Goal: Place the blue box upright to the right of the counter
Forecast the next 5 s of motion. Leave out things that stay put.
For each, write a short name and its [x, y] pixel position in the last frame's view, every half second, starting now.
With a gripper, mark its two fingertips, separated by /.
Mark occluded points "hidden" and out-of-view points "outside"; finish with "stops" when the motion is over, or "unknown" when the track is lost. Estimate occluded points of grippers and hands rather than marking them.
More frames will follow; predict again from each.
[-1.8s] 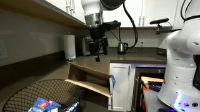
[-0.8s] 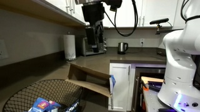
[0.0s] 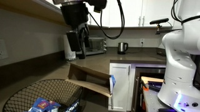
blue cardboard box: [92, 81] [92, 81] [92, 81] [92, 81] [92, 81] [93, 80] [95, 79] [98, 80] [99, 83] [99, 83] [100, 81]
gripper: [88, 47]/[83, 58] [83, 48]/[77, 59] [85, 49]/[79, 60] [91, 55]/[87, 69] [94, 66]/[90, 82] [96, 69]/[93, 81] [95, 61]/[91, 72] [98, 54]/[94, 66] [99, 59]/[95, 71] [100, 70]/[99, 84] [101, 77]/[101, 91]

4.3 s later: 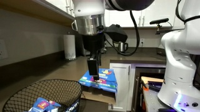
blue cardboard box: [99, 83] [100, 82] [100, 81] [100, 79] [101, 77] [102, 74] [101, 64] [102, 59] [102, 55] [100, 52] [99, 51]
gripper: [99, 66]/[97, 79] [102, 75]/[102, 89] [98, 76]/[98, 90] [95, 72]/[94, 86] [94, 72]/[93, 81] [96, 71]/[95, 72] [95, 57]/[95, 58] [98, 48]/[98, 48] [98, 44]/[98, 44] [97, 41]/[97, 41] [96, 40]/[96, 40]

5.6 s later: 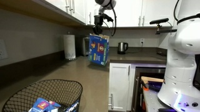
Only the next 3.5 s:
blue cardboard box: [99, 50] [97, 51] [96, 52] stops
gripper: [97, 40]/[97, 40] [98, 39]/[98, 39] [96, 41]/[96, 41] [95, 45]/[94, 44] [96, 45]/[93, 44] [99, 40]/[93, 39] [101, 37]/[95, 36] [106, 34]/[99, 33]

